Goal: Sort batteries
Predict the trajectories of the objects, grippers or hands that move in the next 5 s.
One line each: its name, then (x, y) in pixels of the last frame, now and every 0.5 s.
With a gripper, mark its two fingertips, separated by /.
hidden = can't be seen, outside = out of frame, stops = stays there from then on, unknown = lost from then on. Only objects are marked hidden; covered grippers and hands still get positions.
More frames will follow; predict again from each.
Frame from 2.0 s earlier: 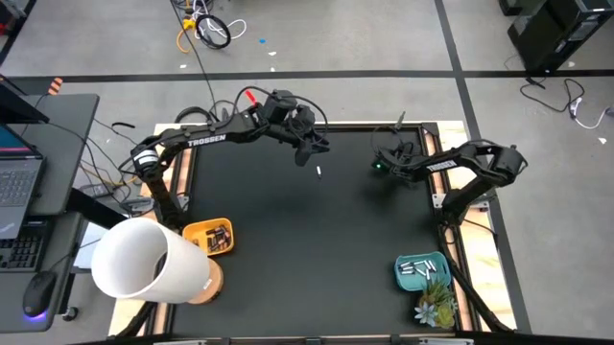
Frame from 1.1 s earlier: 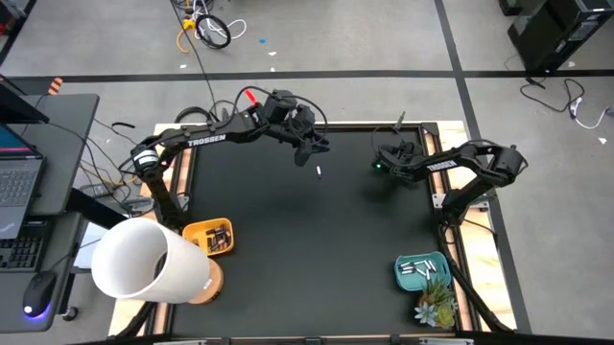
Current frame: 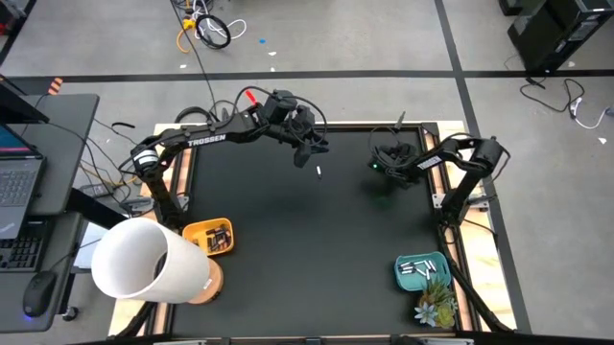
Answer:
robot's left gripper: (328, 143)/(328, 150) (328, 143)/(328, 150) (328, 143)/(328, 150) (328, 143)/(328, 150) (328, 143)/(328, 149) (328, 144)/(330, 149) (338, 146)/(340, 150) (355, 151)/(354, 157) (357, 170)/(356, 177) (356, 181)/(353, 187) (354, 176)/(352, 182)
robot's right gripper: (399, 150)/(410, 155) (400, 151)/(409, 154) (400, 151)/(409, 155) (397, 152)/(406, 156) (391, 154)/(401, 156) (380, 169)/(389, 168) (401, 203)/(408, 198) (422, 238)/(428, 233) (422, 273)/(429, 268) (415, 279)/(425, 274) (409, 283)/(426, 276)

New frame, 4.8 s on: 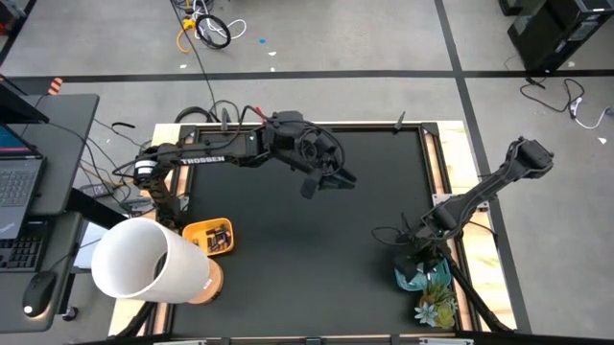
robot's left gripper: (355, 180)/(353, 186) (341, 162)/(340, 169) (323, 168)/(321, 176) (311, 163)/(312, 171) (313, 142)/(318, 148) (307, 145)/(312, 152) (298, 152)/(302, 160) (294, 155)/(298, 163) (281, 164)/(284, 171) (270, 154)/(274, 162) (270, 153)/(274, 161)
robot's right gripper: (409, 283)/(425, 275) (402, 266)/(418, 260) (351, 210)/(364, 209) (321, 175)/(331, 169) (320, 154)/(329, 144) (310, 174)/(318, 165) (313, 166)/(321, 162) (312, 165)/(320, 161) (313, 173)/(322, 169) (322, 181)/(322, 180) (324, 179)/(324, 179)

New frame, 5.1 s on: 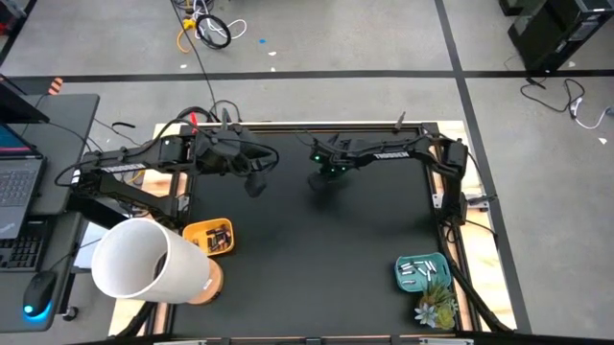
robot's left gripper: (270, 153)/(274, 161) (272, 152)/(276, 160) (301, 164)/(303, 173) (307, 168)/(308, 176) (301, 162)/(304, 169) (301, 160)/(304, 167) (295, 156)/(298, 163) (274, 168)/(274, 169) (247, 162)/(247, 162) (231, 160)/(231, 161) (228, 161)/(229, 161)
robot's right gripper: (324, 178)/(324, 178) (333, 178)/(333, 178) (370, 198)/(370, 198) (414, 250)/(414, 250) (424, 271)/(424, 271) (425, 276)/(427, 274) (419, 265)/(423, 262) (406, 217)/(407, 217) (414, 172)/(414, 172) (402, 181)/(402, 181) (381, 175)/(381, 175)

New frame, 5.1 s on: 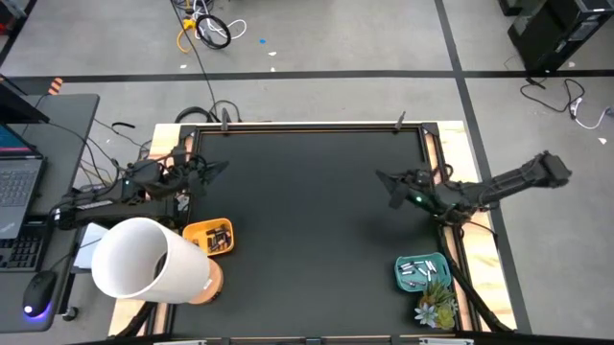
robot's right gripper: (377, 171)/(377, 171) (356, 165)/(356, 165) (375, 151)/(375, 151) (388, 157)/(388, 157) (394, 159)/(394, 159) (394, 158)/(394, 158) (388, 165)/(388, 165) (392, 159)/(392, 159) (394, 156)/(394, 156) (394, 156)/(394, 156) (391, 160)/(391, 160)

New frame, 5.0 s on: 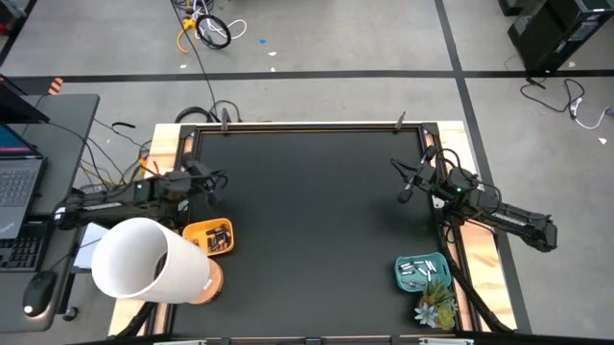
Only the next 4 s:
robot's left gripper: (225, 169)/(226, 170) (234, 176)/(234, 177) stops

